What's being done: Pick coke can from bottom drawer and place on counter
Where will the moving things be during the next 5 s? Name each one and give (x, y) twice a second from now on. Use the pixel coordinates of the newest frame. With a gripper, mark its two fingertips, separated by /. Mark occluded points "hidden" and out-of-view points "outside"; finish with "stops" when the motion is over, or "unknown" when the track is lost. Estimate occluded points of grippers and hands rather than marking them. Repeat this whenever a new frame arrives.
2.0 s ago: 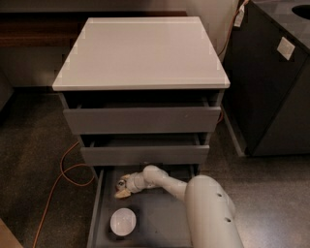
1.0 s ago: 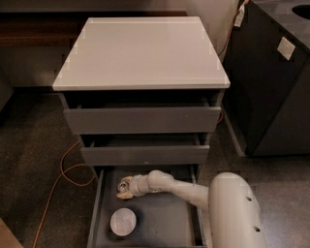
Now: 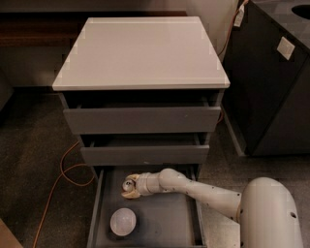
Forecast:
red coke can: (129, 189) (128, 189) (127, 190) (124, 192) (117, 197) (111, 194) (108, 189) (106, 182) (104, 176) (107, 169) (110, 156)
robot gripper: (122, 194)/(125, 179) (120, 194)/(123, 179) (120, 195)/(123, 179) (117, 198)/(120, 182) (111, 204)/(112, 186) (105, 201)/(105, 182) (102, 196)/(101, 176) (100, 191)/(99, 169) (98, 185)/(96, 163) (100, 178)/(99, 155) (104, 167)/(102, 144)

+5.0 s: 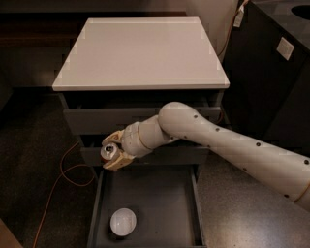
red coke can: (110, 156) (115, 145) (116, 136) (114, 130) (110, 125) (106, 119) (103, 107) (101, 100) (103, 91) (108, 81) (119, 73)
robot gripper: (104, 167)/(102, 144) (108, 153)/(106, 131) (110, 143)/(107, 122) (108, 137)/(105, 115) (102, 131)/(102, 110) (96, 123)/(99, 102) (91, 109)/(96, 88) (88, 102)/(95, 81) (89, 91)/(96, 71) (93, 79)/(101, 61) (104, 68)/(111, 52)

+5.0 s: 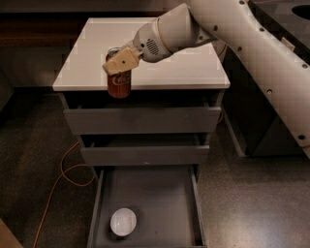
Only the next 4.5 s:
red coke can: (119, 73) (129, 69) (140, 67) (139, 59) (140, 57) (142, 58) (147, 57) (150, 56) (153, 57) (154, 60)
robot gripper: (104, 68)/(111, 52) (116, 62)/(123, 48) (128, 60)/(134, 47) (126, 52)/(132, 40) (125, 50)/(132, 38) (128, 51)/(134, 39) (133, 52)/(139, 40) (137, 51)/(143, 39) (139, 52)/(145, 41) (140, 54)/(146, 43)

